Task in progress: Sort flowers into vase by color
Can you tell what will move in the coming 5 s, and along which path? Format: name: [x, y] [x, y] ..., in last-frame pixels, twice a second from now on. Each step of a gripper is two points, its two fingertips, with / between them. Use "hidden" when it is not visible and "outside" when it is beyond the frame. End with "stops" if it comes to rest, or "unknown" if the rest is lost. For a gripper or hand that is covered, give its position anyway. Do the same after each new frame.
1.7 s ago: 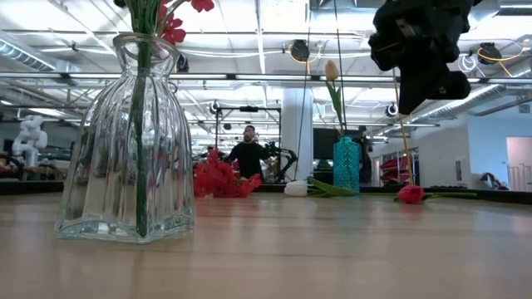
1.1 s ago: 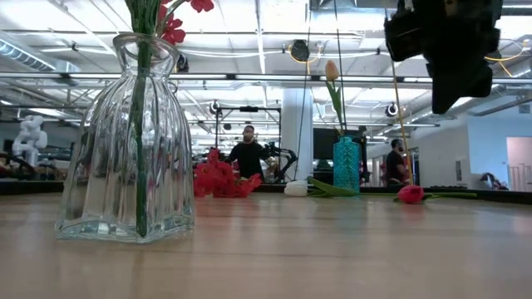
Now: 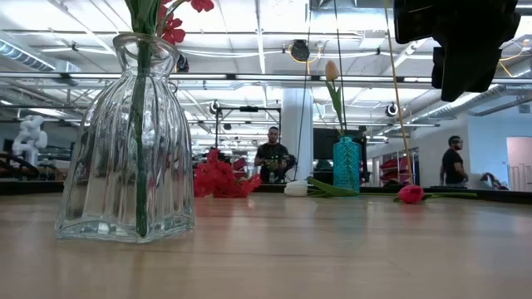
flower stem with broad green leaves: [145, 29] [142, 39] [140, 47] [139, 50] [139, 53] [138, 59] [136, 66] [135, 71] [134, 101] [135, 125] [136, 129]
robot's left gripper: outside outside outside outside outside outside outside outside outside [144, 20]/[147, 15] [153, 19]/[158, 15]
robot's right gripper: [447, 100]/[447, 100] [448, 100]/[448, 100] [447, 100]/[447, 100] [447, 100]/[447, 100] [438, 102]/[438, 102] [429, 99]/[429, 99] [428, 98]/[428, 98] [411, 94]/[411, 94] [331, 76]/[331, 76] [326, 114]/[326, 114] [356, 148]/[360, 150]

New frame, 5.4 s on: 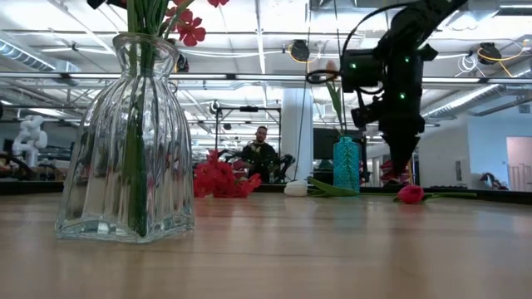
white tulip: [327, 189] [324, 189] [325, 181] [326, 131] [320, 161] [317, 181] [319, 188] [320, 192] [319, 188] [341, 132] [369, 63]
red tulip: [424, 195] [411, 191] [404, 181] [396, 143] [400, 134] [400, 140] [395, 172] [390, 197] stops
robot's left gripper: [155, 19]/[160, 14] [159, 24]/[165, 19] [164, 30]/[170, 26] stops
robot's right gripper: [398, 177]/[399, 175] [398, 202]/[401, 201] [397, 202]/[398, 202] [384, 150]/[384, 150] [387, 132]/[387, 132] [385, 144]/[385, 145] [367, 168]/[368, 169] [357, 197]/[359, 199] [352, 206]/[352, 206] [341, 91]/[341, 91] [379, 77]/[379, 77]

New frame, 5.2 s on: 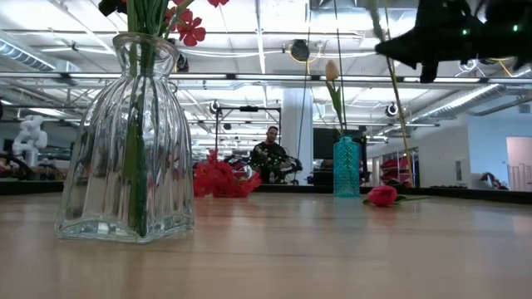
white tulip: [381, 35] [368, 36] [356, 37] [356, 42] [354, 45] [347, 52] [341, 58] [341, 47] [324, 59] [293, 123] [303, 150]
robot's right gripper: [375, 51]/[375, 51] [370, 57]/[370, 57] [349, 49]/[349, 49] [347, 59]/[347, 59] [349, 53]/[349, 53] [342, 60]/[342, 60] [346, 51]/[346, 53] [343, 48]/[343, 48] [329, 67]/[329, 67] [326, 126]/[326, 126] [336, 143]/[335, 143]

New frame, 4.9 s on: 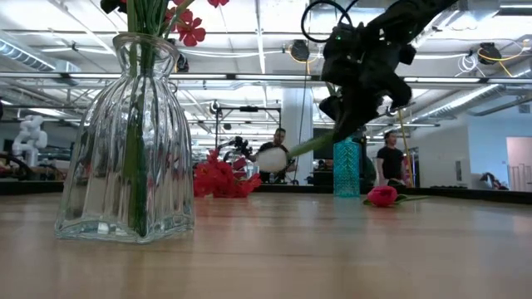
white tulip: [303, 149] [312, 165] [336, 194] [335, 194] [331, 194] [323, 83] [336, 42] [343, 50] [342, 72] [350, 90] [354, 95]
robot's right gripper: [334, 140]/[333, 140] [338, 143]/[335, 143] [349, 150]/[343, 150] [356, 175]/[344, 176] [353, 209]/[347, 208] [310, 99]/[310, 99] [335, 31]/[335, 31] [339, 52]/[339, 52] [337, 80]/[338, 82] [343, 87]/[347, 91] [391, 79]/[395, 82]

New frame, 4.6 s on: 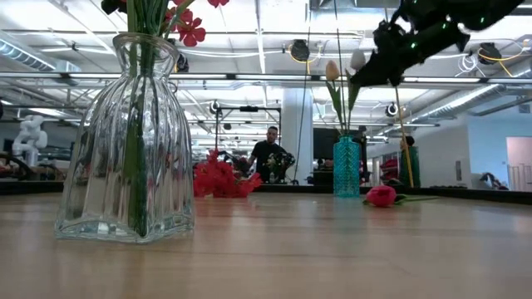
bunch of small white flowers: hidden hidden hidden hidden hidden hidden hidden hidden hidden [202, 40] [215, 8]
robot's left gripper: [165, 30]/[169, 26] [165, 30]/[169, 26] [165, 30]/[169, 26] [165, 34]/[171, 29] [141, 80]/[153, 78] [119, 124]/[133, 125] [118, 178]/[133, 177] [113, 190]/[128, 189] [136, 179]/[137, 179] [198, 66]/[198, 65] outside
robot's right gripper: [349, 82]/[352, 86] [401, 79]/[405, 83] [414, 71]/[410, 78] [395, 92]/[388, 98] [393, 105]/[389, 110] [393, 105]/[388, 110] [393, 105]/[388, 109] [387, 104]/[382, 108] [374, 100]/[370, 104] [310, 59]/[314, 68] outside/[257, 12]

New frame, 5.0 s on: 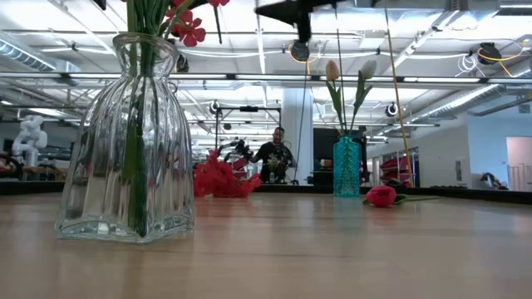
bunch of small white flowers: [215, 8] [214, 8] [231, 9] [249, 9] [266, 10] [352, 12] [357, 31] [345, 56] [346, 65] [346, 71] [337, 89]
robot's left gripper: outside outside outside outside [216, 0]/outside [204, 16]/[208, 2] [204, 17]/[209, 9] stops
robot's right gripper: outside/[257, 12] outside/[214, 5] [207, 0]/[208, 1] [214, 10]/[214, 10] [264, 21]/[264, 21] [344, 31]/[344, 31] [346, 72]/[346, 72] [338, 103]/[338, 103] [336, 111]/[339, 112] [339, 114]/[344, 116] [343, 98]/[349, 100]

